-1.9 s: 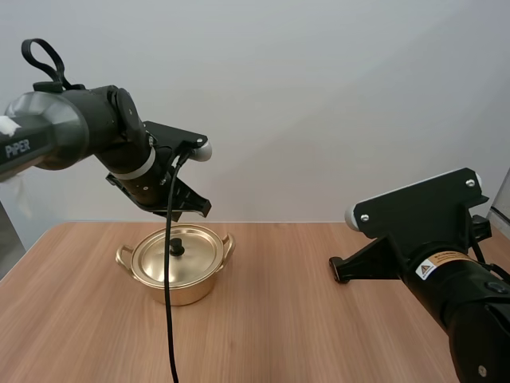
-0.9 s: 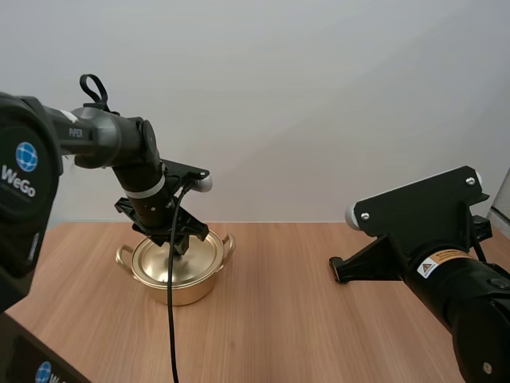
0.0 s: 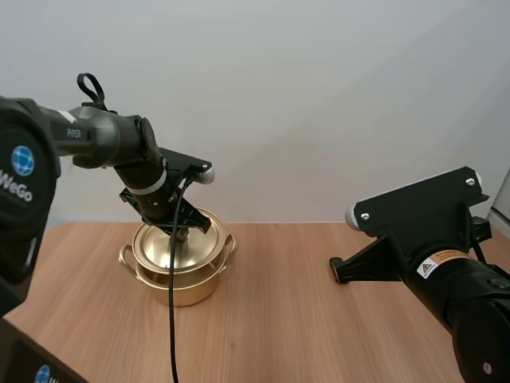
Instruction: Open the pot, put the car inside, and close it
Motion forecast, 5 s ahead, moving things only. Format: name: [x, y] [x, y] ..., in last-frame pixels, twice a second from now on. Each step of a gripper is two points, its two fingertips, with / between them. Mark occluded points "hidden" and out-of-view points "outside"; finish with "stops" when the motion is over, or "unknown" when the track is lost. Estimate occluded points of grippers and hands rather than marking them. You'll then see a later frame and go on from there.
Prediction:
gold pot lid with black knob: [179, 240] [159, 120] [138, 0] [129, 0] [120, 0] hidden hidden hidden hidden hidden hidden
small black toy car: [339, 270] [339, 270] [339, 270] [339, 270] [339, 270] [339, 270] [336, 262] [304, 225] [213, 218] [170, 260] [180, 264]
left gripper: [172, 235]/[182, 239] [150, 117]/[163, 120] [127, 0]/[144, 0] outside outside outside outside outside outside outside outside
right gripper: [375, 243]/[441, 221] [364, 216]/[414, 200] [354, 189]/[388, 179] [344, 223]/[374, 214] [333, 257]/[361, 249] [329, 272]/[353, 264] [330, 265]/[344, 260] [298, 228]/[311, 222] [208, 222]/[219, 213] [164, 264]/[176, 255] [174, 268]/[186, 260]

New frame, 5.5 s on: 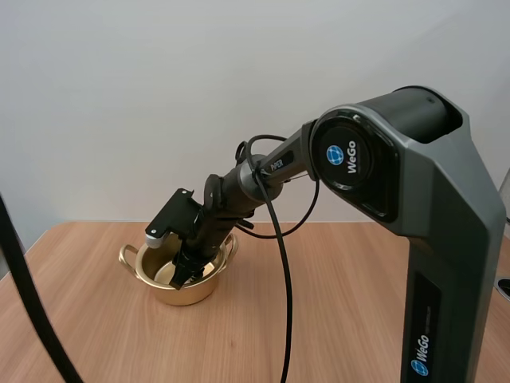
gold pot lid with black knob: hidden hidden hidden hidden [163, 201] [178, 226] [183, 242] [178, 249] [179, 254] stops
left gripper: outside outside outside outside [155, 195]/[169, 200] [168, 220]/[182, 225] [173, 237]/[186, 242] [171, 244]/[182, 248] [167, 242]/[185, 248] [141, 209]/[191, 218] [108, 180]/[172, 183]
right gripper: [184, 272]/[196, 264] [203, 202]/[225, 187] [245, 159]/[273, 143] [295, 151]/[327, 139] [345, 143]/[381, 136] [355, 141]/[391, 135] stops

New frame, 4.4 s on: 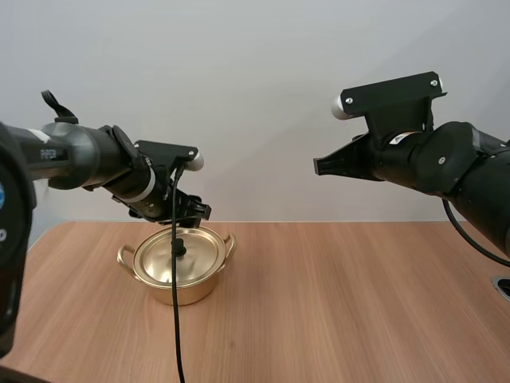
left gripper: [148, 217]/[195, 227] [112, 179]/[173, 180] [92, 186]/[167, 192] [81, 224]/[161, 232] [75, 250]/[156, 255] [78, 255]/[159, 260] [89, 259]/[167, 264] [100, 266]/[175, 271] stops
right gripper: [354, 142]/[390, 136] [354, 142]/[390, 136] [352, 144]/[389, 138] [353, 147]/[390, 141] [357, 153]/[395, 147] [361, 156]/[398, 150] [361, 157]/[399, 151] [360, 168]/[399, 161] [355, 211]/[399, 206] [360, 235]/[405, 233] [365, 260]/[411, 260]

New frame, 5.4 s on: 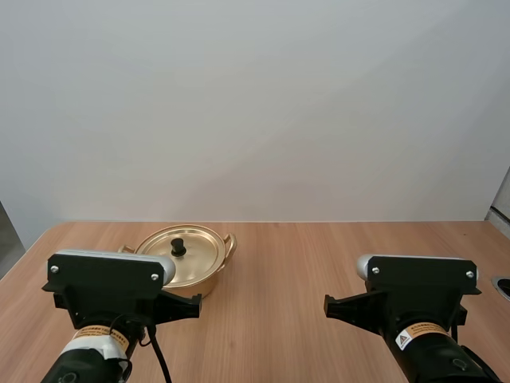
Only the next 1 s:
right gripper: [369, 279]/[415, 281] [364, 281]/[410, 282] [359, 284]/[406, 283]

